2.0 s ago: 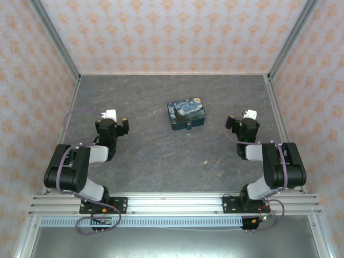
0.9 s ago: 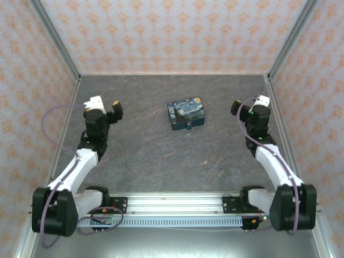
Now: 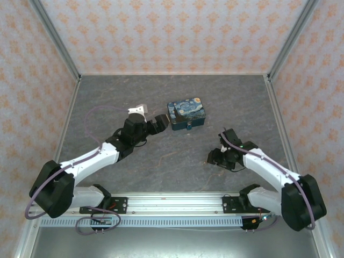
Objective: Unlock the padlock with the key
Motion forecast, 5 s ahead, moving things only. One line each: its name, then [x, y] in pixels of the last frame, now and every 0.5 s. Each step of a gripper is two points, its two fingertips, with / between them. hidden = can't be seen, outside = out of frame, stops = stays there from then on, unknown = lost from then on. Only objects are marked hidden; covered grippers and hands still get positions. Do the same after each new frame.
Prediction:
small silver key: [206, 162] [206, 162] [205, 162] [200, 149] [196, 126] [191, 104] [188, 97] [189, 100] [191, 102] stops
robot's left gripper: [151, 122]/[166, 117] [154, 121]/[169, 116] [151, 120]/[166, 115] [150, 119]/[165, 115] [163, 117]/[172, 109] [181, 104]/[182, 95] [188, 101]/[188, 92] [192, 99]/[191, 90] [192, 99]/[192, 92] [192, 99]/[192, 94] [191, 103]/[191, 96]
robot's right gripper: [210, 161]/[219, 164] [207, 160]/[211, 162] [206, 160]/[206, 161] [202, 152]/[202, 152] [199, 128]/[199, 128] [194, 96]/[194, 96] [189, 99]/[189, 99] [190, 103]/[190, 103] [192, 103]/[192, 103] stops

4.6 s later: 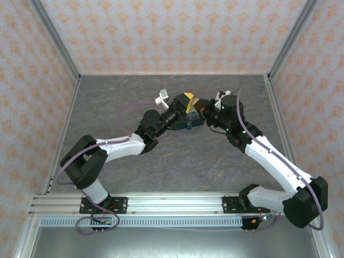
small silver key: [192, 103] [191, 103] [190, 103] [190, 103] [191, 103] [193, 103] [193, 103] [190, 105] [188, 117] [187, 121] [187, 122]
robot's left gripper: [192, 99]/[192, 95] [191, 103]/[191, 96] [191, 104]/[191, 96] [191, 104]/[191, 96] [191, 103]/[191, 97] [191, 102]/[191, 98] [191, 102]/[191, 102] [187, 103]/[187, 103] [185, 115]/[185, 115] [186, 121]/[186, 121] [187, 121]/[187, 121]
robot's right gripper: [194, 103]/[194, 104] [193, 104]/[193, 104] [190, 104]/[190, 104] [190, 104]/[190, 104] [193, 104]/[193, 104] [194, 104]/[194, 104] [195, 103]/[195, 103] [208, 103]/[211, 107] [194, 120]/[197, 119] [189, 125]/[190, 123] [187, 125]/[188, 123]

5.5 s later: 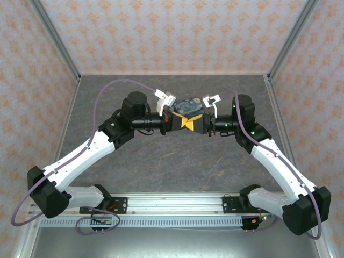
small silver key: [187, 121] [187, 121] [183, 120] [184, 110] [184, 109] [184, 110] [184, 112] stops
robot's left gripper: [187, 120]/[187, 120] [186, 120]/[187, 120] [175, 108]/[179, 111] [176, 108]/[180, 108] [180, 107]/[184, 108] [175, 103]/[180, 104] [183, 106]/[186, 106] [184, 106]/[184, 106] [184, 105]/[184, 105] [184, 106]/[184, 106] [181, 106]/[184, 107]
robot's right gripper: [187, 125]/[187, 124] [187, 124]/[187, 124] [187, 123]/[187, 123] [188, 114]/[188, 114] [187, 113]/[187, 113] [187, 113]/[187, 113] [184, 115]/[184, 115] stops

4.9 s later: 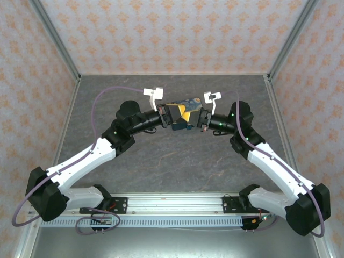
blue Starry Night tin box: [186, 113] [186, 113] [186, 113] [186, 113] [185, 115] [179, 122] stops
small teal padlock: [189, 126] [189, 126] [189, 126] [189, 126] [186, 128] [172, 133] [170, 134] [170, 134] hidden hidden hidden
small silver key: [183, 113] [188, 115] [191, 116] [192, 117] [191, 118] [189, 121] [185, 124] [188, 123] stops
robot's left gripper: [183, 107]/[185, 107] [161, 104]/[171, 103] [160, 127]/[173, 123] [163, 126]/[176, 121] [159, 127]/[171, 122] [146, 125]/[159, 119] [147, 127]/[160, 125] [158, 134]/[168, 135] [166, 134]/[174, 136] [169, 134]/[175, 135] [172, 136]/[178, 137]
robot's right gripper: [183, 115]/[183, 115] [191, 118]/[191, 118] [193, 119]/[193, 119] [194, 120]/[194, 120] [194, 122]/[194, 122] [191, 123]/[191, 123] [186, 128]/[186, 128] [189, 125]/[190, 125] stops

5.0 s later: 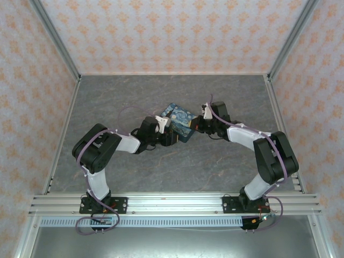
small silver key: [189, 122] [189, 122] [189, 121] [191, 131] [189, 142] [183, 138] [181, 136] [180, 135] stops
robot's left gripper: [172, 136]/[178, 137] [172, 134]/[177, 134] [173, 134]/[176, 134] [174, 131]/[177, 130] stops
robot's right gripper: [190, 125]/[190, 125] [190, 125]/[190, 125] [190, 124]/[190, 124] [194, 133]/[194, 133] [191, 144]/[191, 144] [185, 140]/[185, 140] [183, 139]/[183, 139] [183, 137]/[183, 137] stops

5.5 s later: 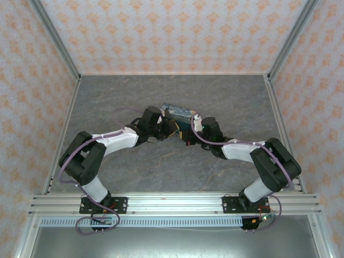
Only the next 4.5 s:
robot's left gripper: [176, 131]/[178, 129] [176, 130]/[178, 128] [177, 127]/[179, 125] [178, 127]/[179, 126] [178, 127]/[179, 125] [179, 132]/[181, 130] [179, 137]/[183, 133] [170, 140]/[175, 133] [172, 136]/[175, 131] [175, 134]/[177, 131]

